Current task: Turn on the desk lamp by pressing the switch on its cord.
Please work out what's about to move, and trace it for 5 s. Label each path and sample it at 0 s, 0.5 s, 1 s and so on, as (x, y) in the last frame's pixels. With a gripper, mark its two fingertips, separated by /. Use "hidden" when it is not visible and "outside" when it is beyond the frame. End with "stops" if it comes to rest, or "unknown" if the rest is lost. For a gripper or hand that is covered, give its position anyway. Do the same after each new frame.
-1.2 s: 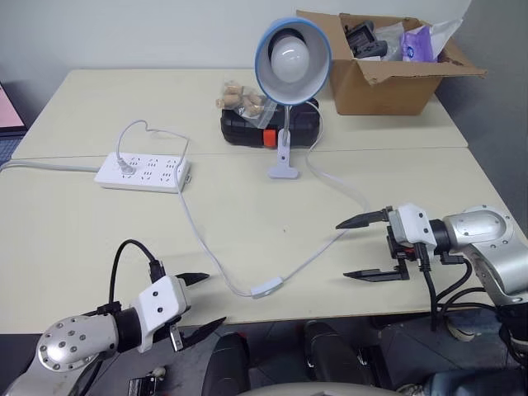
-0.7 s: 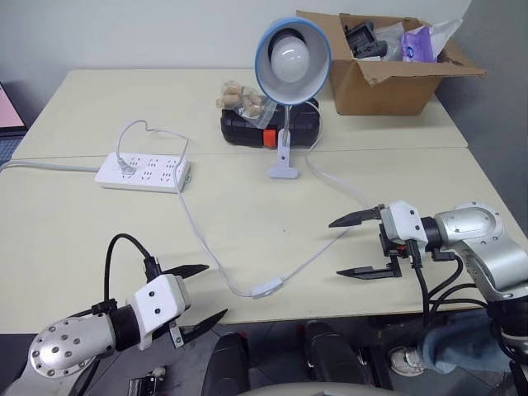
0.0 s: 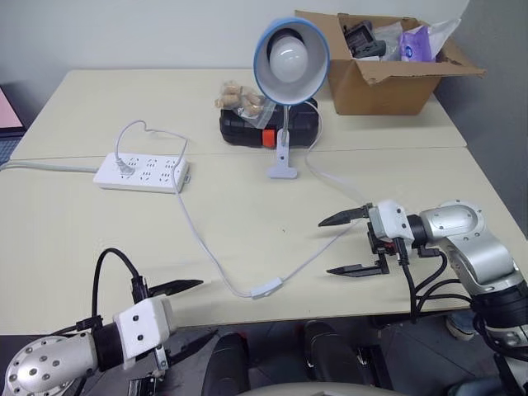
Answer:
white inline cord switch: (266, 288) (266, 288) (266, 288) (265, 287) (262, 278) (262, 262) (261, 239) (262, 230) (262, 231) (262, 233) (264, 235)
left gripper: (204, 281)/(219, 329) (205, 284)/(221, 333) (208, 282)/(225, 330) (211, 280)/(228, 327) (214, 267)/(231, 312) (219, 241)/(238, 282) (231, 225)/(248, 264) (242, 219)/(256, 257) (250, 222)/(260, 252) (258, 228)/(262, 245) (262, 233)/(264, 243)
right gripper: (318, 225)/(326, 271) (288, 243)/(300, 286) (271, 260)/(283, 295) (271, 270)/(277, 291) (273, 270)/(275, 281) (276, 256)/(274, 269) (276, 235)/(273, 248) (276, 225)/(274, 237) stops

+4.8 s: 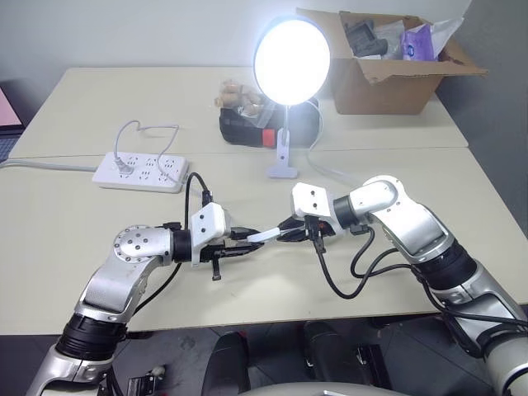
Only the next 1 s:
left gripper: (262, 233)/(264, 243) (262, 232)/(265, 243) (239, 217)/(248, 248)

